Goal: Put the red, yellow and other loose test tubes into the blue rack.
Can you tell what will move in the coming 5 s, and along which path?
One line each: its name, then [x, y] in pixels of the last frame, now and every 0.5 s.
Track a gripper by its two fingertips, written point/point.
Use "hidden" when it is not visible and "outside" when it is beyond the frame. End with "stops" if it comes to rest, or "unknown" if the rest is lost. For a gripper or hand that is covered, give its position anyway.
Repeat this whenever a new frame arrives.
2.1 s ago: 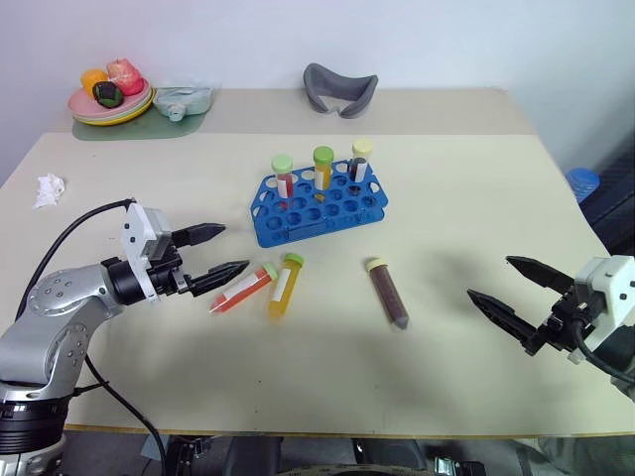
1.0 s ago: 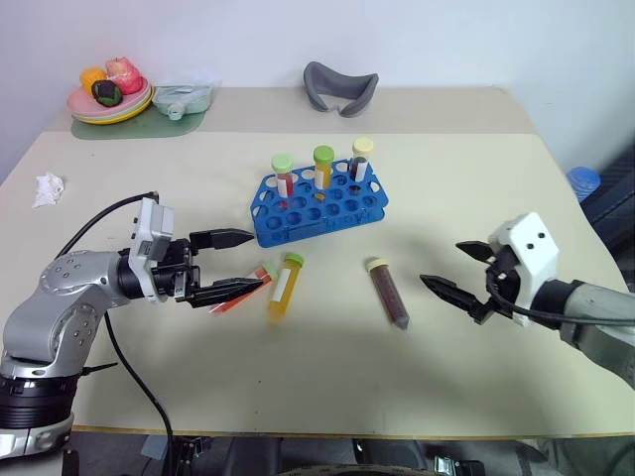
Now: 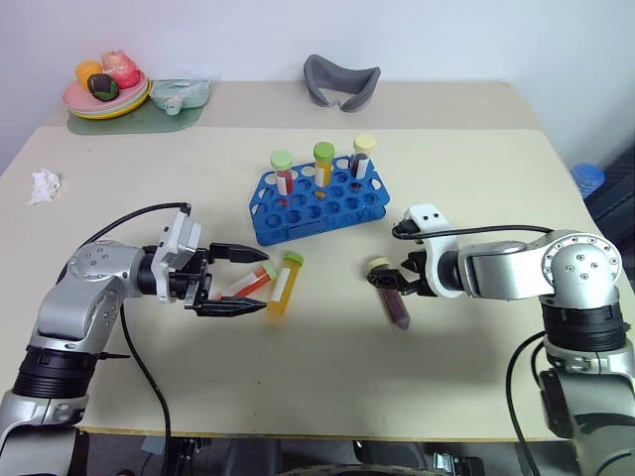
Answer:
dark brown test tube with cream cap: [388, 294] [384, 293] [372, 271] [351, 177] [370, 142] [373, 162] [370, 173] [367, 181] [366, 185] stops
left gripper: [270, 257]/[268, 304] [270, 259]/[268, 305] [267, 259]/[268, 306] [257, 252]/[265, 295] [255, 244]/[268, 284] [252, 239]/[269, 276] [250, 235]/[270, 271] [252, 233]/[272, 268] [254, 238]/[275, 272] [256, 248]/[278, 281] [242, 258]/[269, 283]
right gripper: [399, 265]/[367, 278] [394, 278]/[361, 286] [379, 259]/[358, 266] [355, 162]/[338, 166] [380, 125]/[361, 126] [385, 148]/[366, 149] [383, 160]/[363, 160] [390, 160]/[358, 163] [405, 184]/[368, 202] [416, 232]/[387, 268] [420, 256]/[400, 298]

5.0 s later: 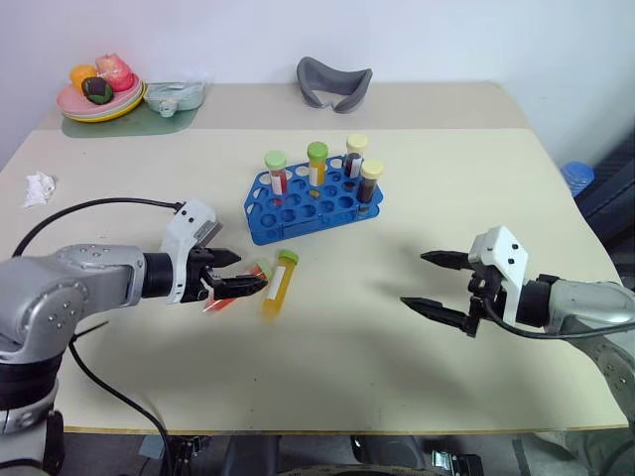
yellow test tube with green cap: [280, 284] [280, 284] [282, 284] [282, 284] [282, 284] [282, 284] [282, 284] [282, 284] [280, 284] [273, 281] [265, 279]
red test tube with light green cap: [237, 287] [237, 287] [238, 287] [237, 288] [235, 291] [232, 286] [218, 266] [209, 255] [211, 259] stops
left gripper: [242, 258]/[269, 283] [262, 275]/[286, 301] [271, 270]/[294, 293] [275, 260]/[298, 281] [277, 261]/[299, 283] [268, 268]/[289, 292] [262, 271]/[283, 292] [272, 272]/[293, 288] [274, 277]/[291, 293] [267, 274]/[284, 289] [261, 271]/[277, 286]
right gripper: [420, 256]/[400, 298] [420, 251]/[401, 294] [419, 245]/[397, 287] [417, 236]/[394, 277] [416, 233]/[392, 274] [416, 232]/[391, 274] [416, 232]/[391, 274] [417, 233]/[392, 274] [424, 234]/[397, 275] stops

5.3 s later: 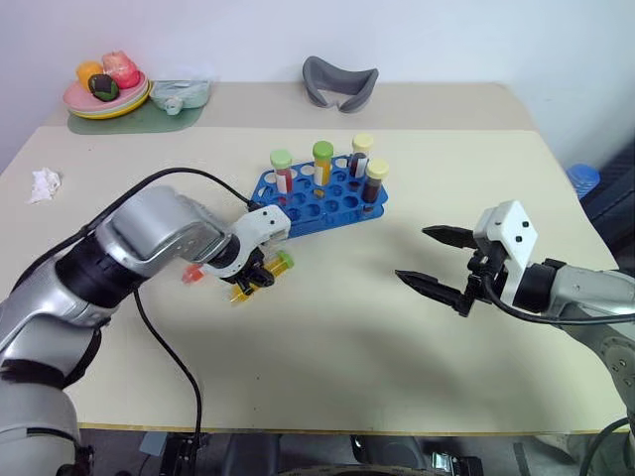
yellow test tube with green cap: [261, 278] [296, 213] [320, 180] [336, 184] [346, 189] [342, 178] [342, 178] [345, 183] [340, 180] [336, 195] [335, 201]
left gripper: [257, 270]/[273, 284] [295, 204]/[309, 219] [317, 167]/[332, 181] [331, 173]/[347, 187] [342, 179]/[360, 192] [337, 169]/[354, 181] [337, 168]/[355, 180] [341, 173]/[358, 185] [335, 171]/[353, 182] [330, 185]/[347, 198] [326, 177]/[366, 203]
right gripper: [422, 230]/[395, 271] [427, 230]/[397, 267] [436, 207]/[396, 239] [446, 199]/[402, 231] [455, 211]/[414, 246] [460, 217]/[421, 251] [467, 224]/[426, 258] [475, 233]/[433, 266] [492, 240]/[449, 273] [493, 236]/[449, 269] [492, 232]/[447, 266]

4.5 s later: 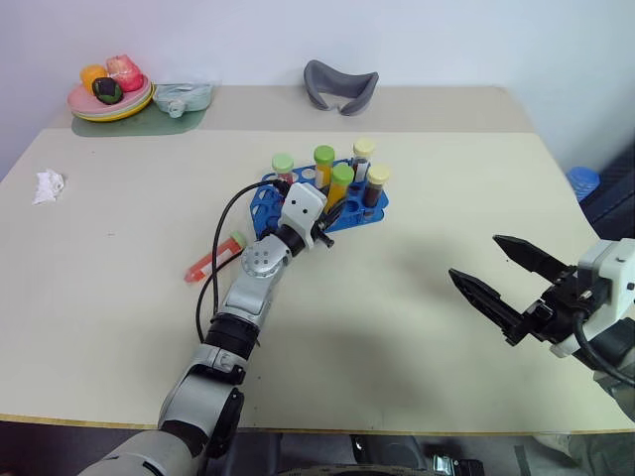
red test tube with light green cap: [215, 258] [215, 258] [215, 258] [215, 258] [213, 258] [243, 230] [272, 203] [291, 178] [302, 189] [305, 200] [303, 207]
left gripper: [330, 185]/[347, 198] [326, 177]/[366, 203] [251, 169]/[289, 202] [218, 215]/[244, 248] [207, 246]/[228, 269] [239, 217]/[257, 235] [271, 188]/[285, 201] [286, 164]/[303, 178] [295, 177]/[313, 191] [299, 190]/[317, 203] [298, 186]/[326, 209]
right gripper: [493, 236]/[449, 269] [492, 232]/[447, 266] [465, 227]/[428, 260] [443, 221]/[409, 254] [446, 227]/[410, 257] [449, 224]/[413, 255] [453, 221]/[416, 252] [472, 218]/[434, 251] [477, 216]/[440, 250] stops

